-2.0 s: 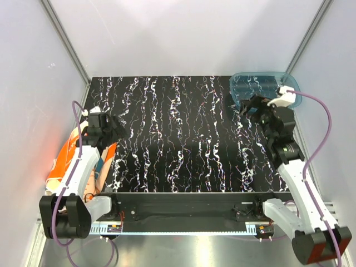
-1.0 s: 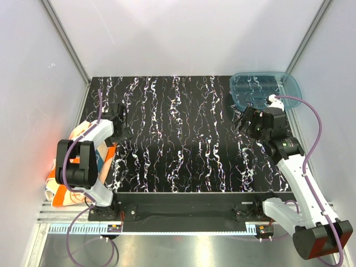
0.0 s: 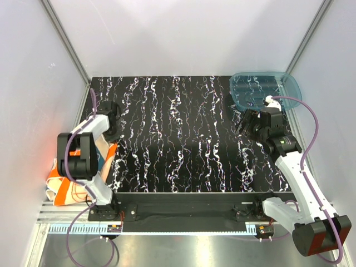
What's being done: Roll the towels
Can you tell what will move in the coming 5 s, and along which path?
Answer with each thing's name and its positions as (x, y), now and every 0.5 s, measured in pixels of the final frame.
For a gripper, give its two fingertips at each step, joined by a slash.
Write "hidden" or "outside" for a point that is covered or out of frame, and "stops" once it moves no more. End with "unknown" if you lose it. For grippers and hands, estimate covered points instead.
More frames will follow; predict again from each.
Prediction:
orange Doraemon towel: (80, 166) (113, 109) (111, 101) (139, 112) (192, 118) (174, 140) (168, 146) (170, 145) (184, 138) (218, 129) (220, 162)
teal Doraemon towel: (96, 162) (110, 112) (127, 92) stops
robot's left gripper: (115, 142)/(115, 142) (81, 65)/(81, 65) (73, 60)/(73, 60) (150, 37)/(150, 37) (150, 48)/(150, 48) (141, 82)/(141, 82) (140, 98)/(140, 98) (138, 97)/(138, 97) (141, 99)/(141, 99) (135, 138)/(135, 138) (118, 115)/(132, 122)
robot's right gripper: (237, 126)/(252, 132) (237, 126)/(253, 132) (239, 126)/(255, 131) (237, 114)/(253, 120) (218, 136)/(231, 142) (214, 129)/(227, 136) (202, 123)/(214, 128) (206, 126)/(206, 126) (220, 103)/(220, 103) (314, 118)/(314, 118) (264, 117)/(264, 117)

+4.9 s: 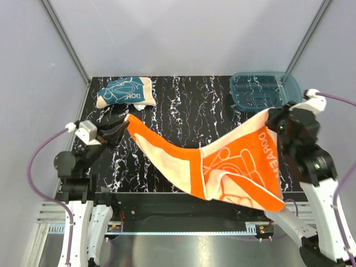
orange Doraemon towel: (221, 165) (217, 156) (217, 156) (217, 156) (217, 156) (220, 156) (219, 158) (201, 166) stops
robot's left gripper: (125, 117)/(128, 119) (123, 115)/(140, 115) (189, 128)/(206, 132) (191, 144)/(204, 147) (199, 146)/(199, 146) (187, 143)/(187, 143) (144, 166)/(144, 166) (128, 185)/(128, 184) (126, 177)/(127, 176) (125, 150)/(139, 146) (127, 146)/(136, 142)
robot's right gripper: (272, 110)/(272, 110) (251, 132)/(251, 132) (247, 132)/(247, 132) (247, 133)/(247, 133) (246, 134)/(246, 134) (250, 134)/(250, 134) (262, 132)/(262, 132) (275, 131)/(275, 131) (269, 120)/(269, 120) (266, 125)/(266, 125) (263, 128)/(263, 128)

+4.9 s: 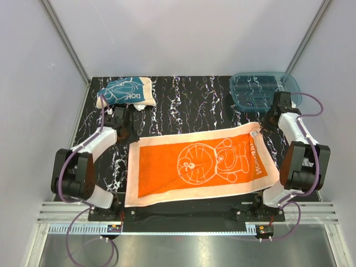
orange Doraemon towel: (199, 165) (199, 164) (195, 161) (187, 154) stops
robot's left gripper: (126, 145)/(136, 141) (133, 141)/(134, 141) (129, 135)/(129, 135) (118, 116)/(118, 116) (108, 121)/(124, 113) (108, 146)/(124, 134) (108, 171)/(120, 155) (104, 178)/(113, 163) (108, 180)/(116, 169) (113, 176)/(115, 173) (116, 171)/(118, 169)
robot's right gripper: (263, 128)/(263, 128) (262, 127)/(262, 127) (257, 127)/(257, 127) (252, 117)/(252, 117) (248, 113)/(260, 124) (253, 126)/(267, 139) (248, 126)/(261, 139) (241, 124)/(252, 137) (239, 124)/(250, 137) (239, 124)/(250, 136) (247, 128)/(259, 141)

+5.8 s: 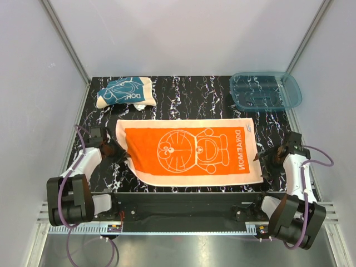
orange Doraemon towel: (189, 152) (189, 152) (188, 152) (188, 150) (188, 149) (188, 148) (188, 141) (188, 137) (187, 137) (188, 137) (189, 143)
robot's left gripper: (128, 158)/(130, 156) (128, 156)/(130, 154) (127, 155)/(129, 153) (128, 157)/(128, 156) (124, 155)/(124, 155) (120, 157)/(120, 157) (120, 140)/(120, 140) (121, 129)/(121, 129) (123, 128)/(123, 128) (119, 136)/(119, 136) (118, 151)/(118, 151)
robot's right gripper: (255, 161)/(262, 175) (250, 171)/(257, 183) (254, 176)/(254, 177) (255, 168)/(255, 168) (257, 162)/(257, 162) (258, 155)/(258, 155) (255, 135)/(255, 135) (254, 125)/(254, 125) (253, 126)/(253, 126) (262, 135)/(262, 135) (257, 155)/(257, 155)

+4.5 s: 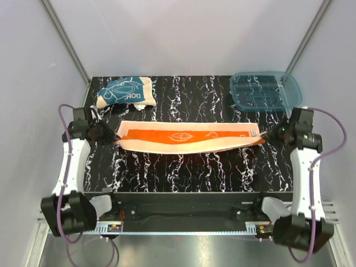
robot's left gripper: (119, 138)/(119, 138) (118, 150)/(118, 150) (120, 136)/(120, 136) (122, 131)/(122, 131) (119, 128)/(130, 116) (107, 122)/(118, 110) (112, 131)/(125, 120) (118, 154)/(130, 142) (127, 149)/(127, 149) (118, 154)/(130, 141) (118, 148)/(130, 136)
robot's right gripper: (263, 136)/(263, 136) (257, 153)/(257, 153) (254, 132)/(254, 132) (252, 126)/(252, 126) (247, 114)/(256, 127) (257, 113)/(267, 126) (241, 127)/(251, 136) (252, 134)/(261, 145) (251, 143)/(259, 153) (255, 140)/(264, 152) (259, 145)/(268, 158)

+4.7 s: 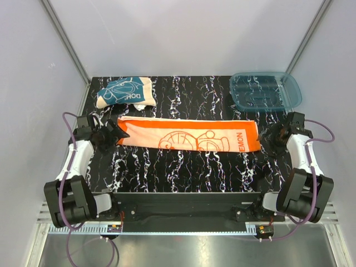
orange Doraemon towel: (188, 134) (188, 134) (188, 134) (185, 134) (174, 133) (162, 132) (159, 133) (154, 133) stops
robot's right gripper: (258, 140)/(268, 154) (258, 147)/(266, 158) (256, 148)/(258, 152) (259, 139)/(259, 139) (200, 110)/(200, 110) (156, 106)/(156, 106) (140, 112)/(140, 112) (125, 116)/(125, 116) (117, 125)/(132, 128) (159, 114)/(174, 119) (183, 134)/(196, 140)

